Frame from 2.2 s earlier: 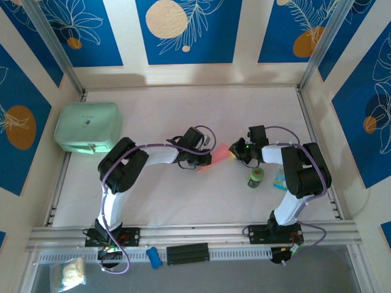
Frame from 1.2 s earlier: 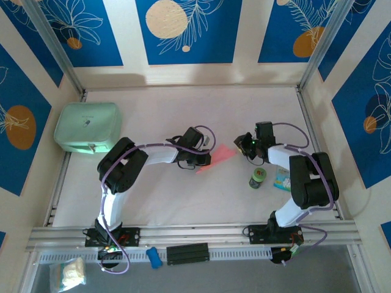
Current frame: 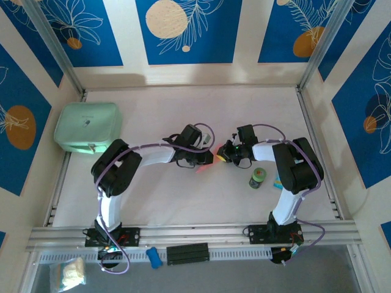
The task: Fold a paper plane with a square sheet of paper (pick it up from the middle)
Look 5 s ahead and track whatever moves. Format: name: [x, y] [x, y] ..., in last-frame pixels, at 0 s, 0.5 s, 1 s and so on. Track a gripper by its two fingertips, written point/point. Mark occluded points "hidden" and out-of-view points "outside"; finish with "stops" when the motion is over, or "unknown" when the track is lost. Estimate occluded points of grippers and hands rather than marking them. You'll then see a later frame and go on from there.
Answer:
pink paper plane: [216, 157] [216, 157] [216, 157] [216, 157] [216, 157] [216, 157] [216, 157] [216, 156] [210, 155] [184, 149] [178, 159]
robot's left gripper: [212, 162]/[213, 162] [211, 166]/[211, 166] [205, 168]/[205, 168] [199, 172]/[199, 172] [193, 177]/[193, 177] [175, 161]/[184, 161] [152, 149]/[172, 147] [151, 152]/[171, 151] [152, 152]/[171, 151] [147, 153]/[164, 146] [157, 156]/[166, 152]
robot's right gripper: [218, 155]/[219, 156] [218, 155]/[219, 156] [217, 156]/[218, 157] [217, 156]/[218, 157] [217, 156]/[218, 156] [211, 143]/[218, 145] [209, 147]/[221, 151] [214, 154]/[222, 158] [219, 157]/[219, 157] [192, 144]/[192, 144] [185, 156]/[185, 156]

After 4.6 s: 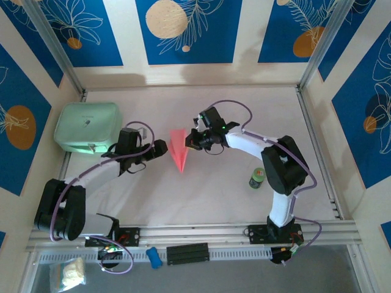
pink paper plane: [179, 148] [180, 159] [183, 161] [184, 161] [185, 160] stops
robot's left gripper: [149, 154]/[165, 147] [160, 159]/[166, 155] [168, 161]/[173, 157] [173, 161]/[178, 157] [178, 159]/[179, 158] [173, 151]/[173, 151] [169, 159]/[171, 157] [172, 159]/[176, 157] [179, 164]/[182, 163] [179, 164]/[182, 163] [183, 164]/[187, 162]
robot's right gripper: [187, 145]/[187, 145] [187, 157]/[187, 157] [189, 158]/[190, 159] [191, 159]/[193, 160] [192, 159]/[193, 159] [195, 153]/[195, 153] [196, 155]/[196, 155] stops

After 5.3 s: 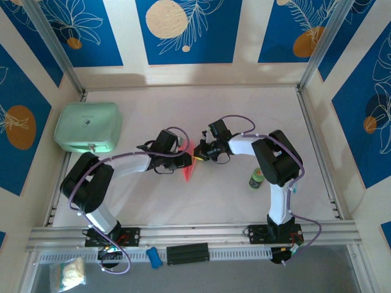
pink paper plane: [187, 158] [188, 158] [188, 158] [188, 156] [188, 151] [191, 130] [192, 131] [192, 130] stops
robot's left gripper: [186, 164]/[191, 163] [186, 167]/[193, 167] [183, 167]/[189, 167] [184, 165]/[188, 165] [185, 155]/[185, 155] [188, 136]/[188, 136] [188, 136]/[189, 137] [185, 138]/[191, 139] [184, 137]/[192, 137] [185, 135]/[195, 135] [185, 132]/[196, 131]
robot's right gripper: [194, 156]/[194, 156] [194, 156]/[194, 156] [194, 156]/[194, 156] [194, 156]/[194, 156] [206, 141]/[214, 145] [227, 137]/[238, 143] [228, 139]/[239, 145] stops

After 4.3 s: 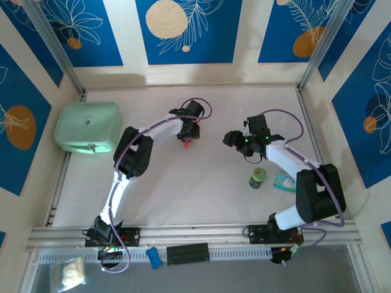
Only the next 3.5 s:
robot's left gripper: [184, 136]/[194, 135] [185, 134]/[195, 134] [185, 123]/[196, 122] [175, 126]/[191, 126] [118, 128]/[142, 125] [97, 153]/[119, 147] [112, 143]/[134, 142] [115, 141]/[136, 141]
robot's right gripper: [227, 141]/[238, 147] [227, 141]/[237, 147] [226, 141]/[237, 147] [227, 140]/[241, 146] [256, 121]/[278, 129] [254, 139]/[275, 143] [248, 136]/[268, 136] [248, 136]/[268, 136]

